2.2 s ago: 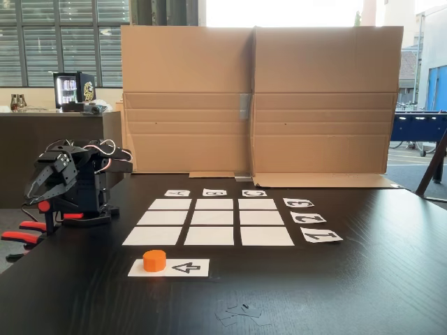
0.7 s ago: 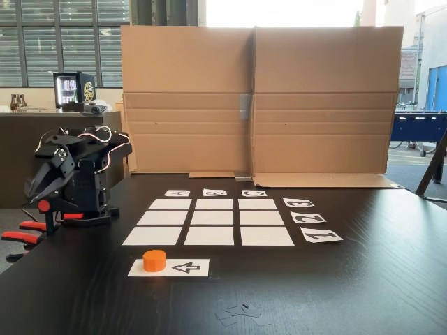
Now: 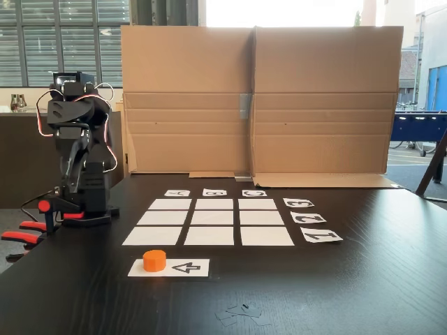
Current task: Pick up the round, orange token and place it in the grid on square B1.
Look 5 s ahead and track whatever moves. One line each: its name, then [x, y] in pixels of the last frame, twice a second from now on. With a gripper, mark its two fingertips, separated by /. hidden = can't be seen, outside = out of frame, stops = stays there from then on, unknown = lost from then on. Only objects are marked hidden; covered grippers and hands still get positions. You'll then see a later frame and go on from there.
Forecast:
round orange token: [154, 261] [154, 261] [154, 261] [154, 261] [154, 261] [154, 261] [154, 261] [154, 261] [154, 261] [154, 250] [164, 196]
black robot gripper: [67, 184]/[66, 180] [89, 193]/[88, 185] [113, 213]/[119, 207] [129, 226]/[142, 222] [144, 237]/[163, 235] [147, 245]/[166, 248] [149, 252]/[169, 257] [152, 256]/[173, 263] [151, 257]/[166, 269] [151, 249]/[160, 258] [159, 198]/[172, 200]

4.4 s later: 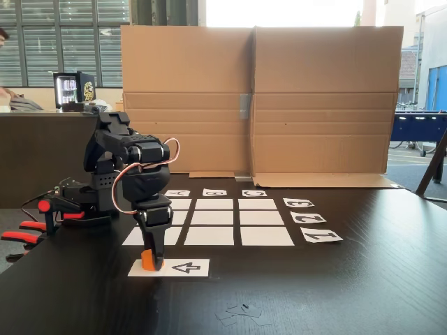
round orange token: [152, 260] [162, 207] [172, 154] [188, 173] [198, 201] [205, 221] [208, 228] stops
black robot gripper: [149, 259]/[158, 270] [157, 208]/[170, 212] [165, 157]/[182, 154] [182, 177]/[199, 175] [192, 205]/[209, 205] [199, 223]/[216, 226] [201, 231]/[218, 234] [159, 216]/[169, 211] [105, 195]/[107, 180] [51, 174]/[45, 150] [33, 194]/[30, 189]

